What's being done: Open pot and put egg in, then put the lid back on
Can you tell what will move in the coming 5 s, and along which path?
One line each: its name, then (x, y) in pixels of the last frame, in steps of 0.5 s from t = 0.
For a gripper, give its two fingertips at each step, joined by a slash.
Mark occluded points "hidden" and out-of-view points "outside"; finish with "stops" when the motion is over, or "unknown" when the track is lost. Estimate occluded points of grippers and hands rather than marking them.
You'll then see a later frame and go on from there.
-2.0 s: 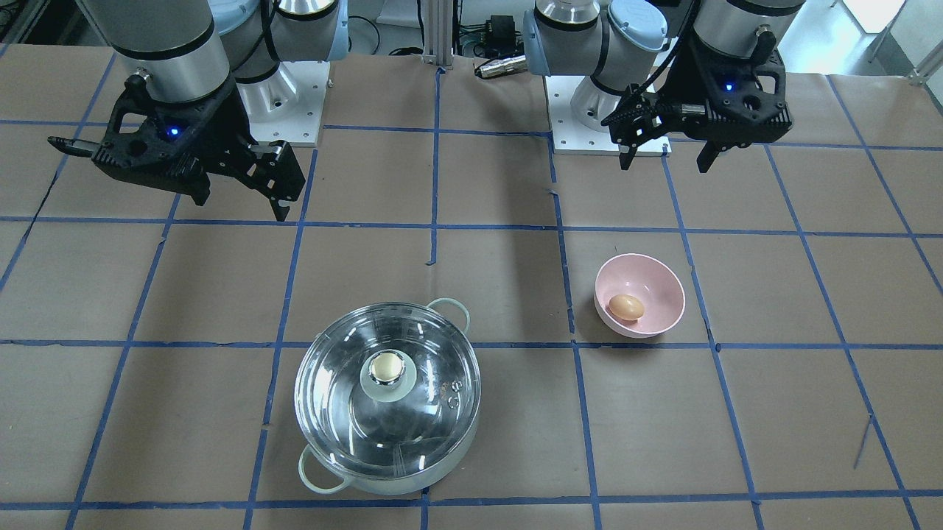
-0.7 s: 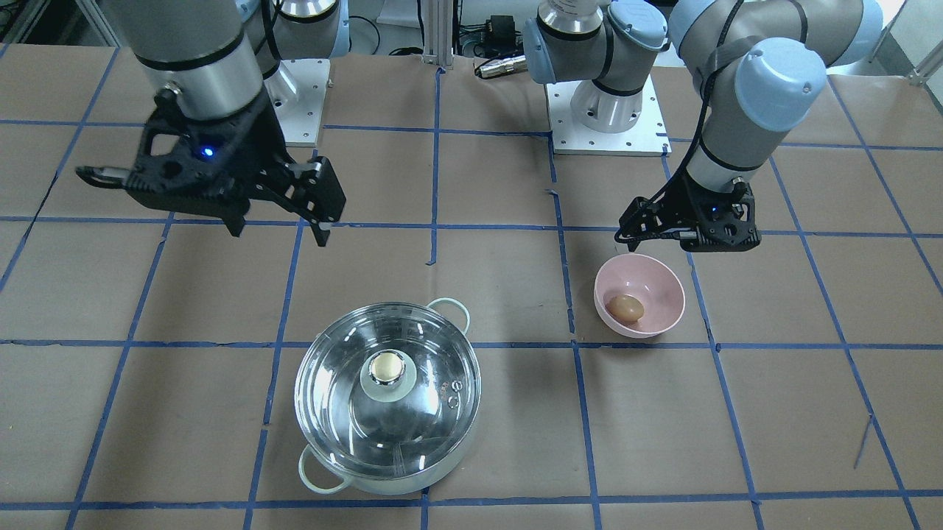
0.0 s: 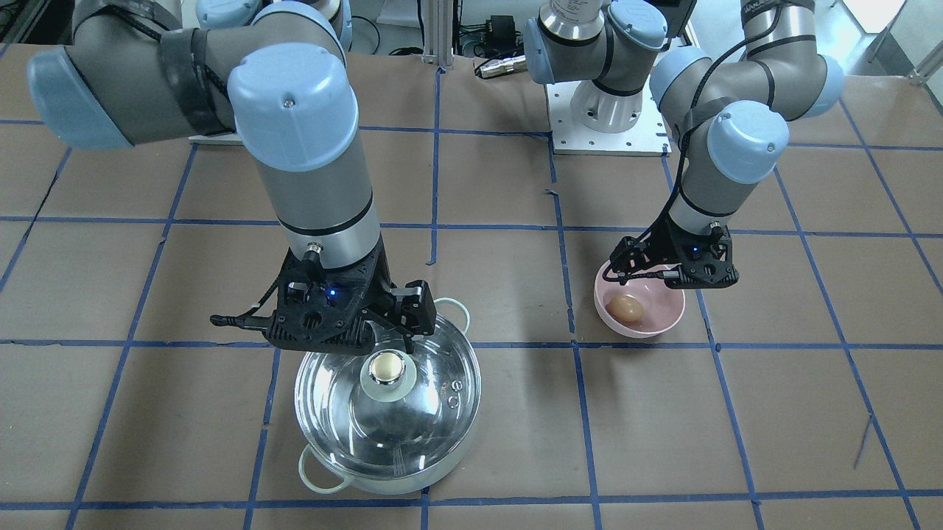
glass pot lid with knob: (387, 389) (387, 389) (387, 389) (387, 389) (388, 389) (390, 388) (392, 387) (374, 367) (314, 317) (253, 268) (214, 237)
robot's left gripper: (675, 280)/(622, 281) (662, 283)/(614, 292) (659, 286)/(615, 303) (654, 287)/(614, 309) (654, 289)/(619, 316) (651, 292)/(618, 319) (647, 295)/(616, 320) (638, 302)/(620, 317) stops
robot's right gripper: (407, 350)/(332, 344) (409, 375)/(341, 370) (409, 387)/(345, 382) (405, 389)/(352, 385) (402, 389)/(358, 386) (407, 386)/(365, 383) (410, 381)/(373, 378) (405, 368)/(367, 366) (356, 329)/(315, 327) (234, 248)/(190, 245) (231, 227)/(188, 224)

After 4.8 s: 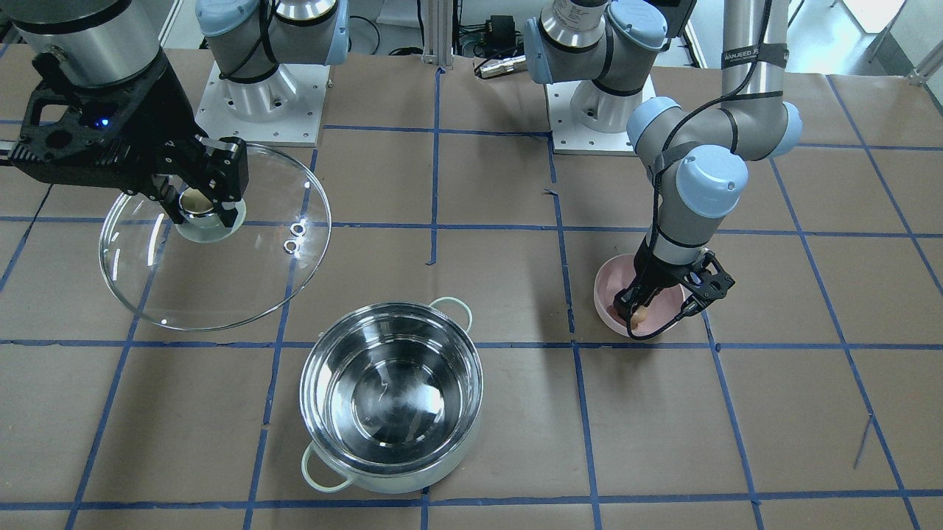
glass pot lid with knob: (215, 237) (213, 238) (211, 240) (201, 242) (185, 245) (170, 248) (167, 250) (188, 263) (256, 308) (324, 353) (354, 369)
brown egg: (639, 314) (629, 310) (619, 307) (577, 321) (519, 342) (461, 364) (445, 377) stops
robot's left gripper: (640, 305)/(624, 318) (645, 305)/(628, 318) (632, 302)/(612, 315) (574, 303)/(547, 312) (492, 329)/(460, 334) (461, 358)/(429, 361) (458, 371)/(427, 372) (503, 346)/(438, 347) (618, 245)/(545, 247) (670, 171)/(596, 169) (702, 172)/(630, 172)
robot's right gripper: (227, 227)/(184, 224) (232, 227)/(189, 225) (228, 228)/(185, 225) (198, 235)/(155, 232) (184, 240)/(141, 238) (179, 241)/(136, 240) (178, 242)/(135, 241) (180, 244)/(138, 243) (228, 282)/(186, 282) (340, 343)/(300, 344) (415, 375)/(377, 374)

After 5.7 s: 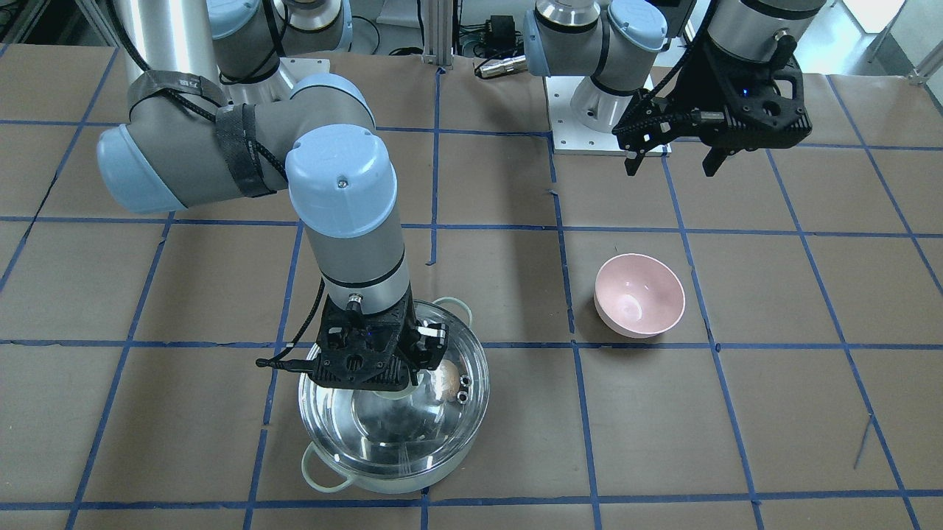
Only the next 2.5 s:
robot's right gripper: (412, 381)/(375, 380) (413, 387)/(372, 385) (417, 388)/(366, 386) (389, 371)/(329, 367) (273, 283)/(202, 276) (255, 226)/(174, 217)

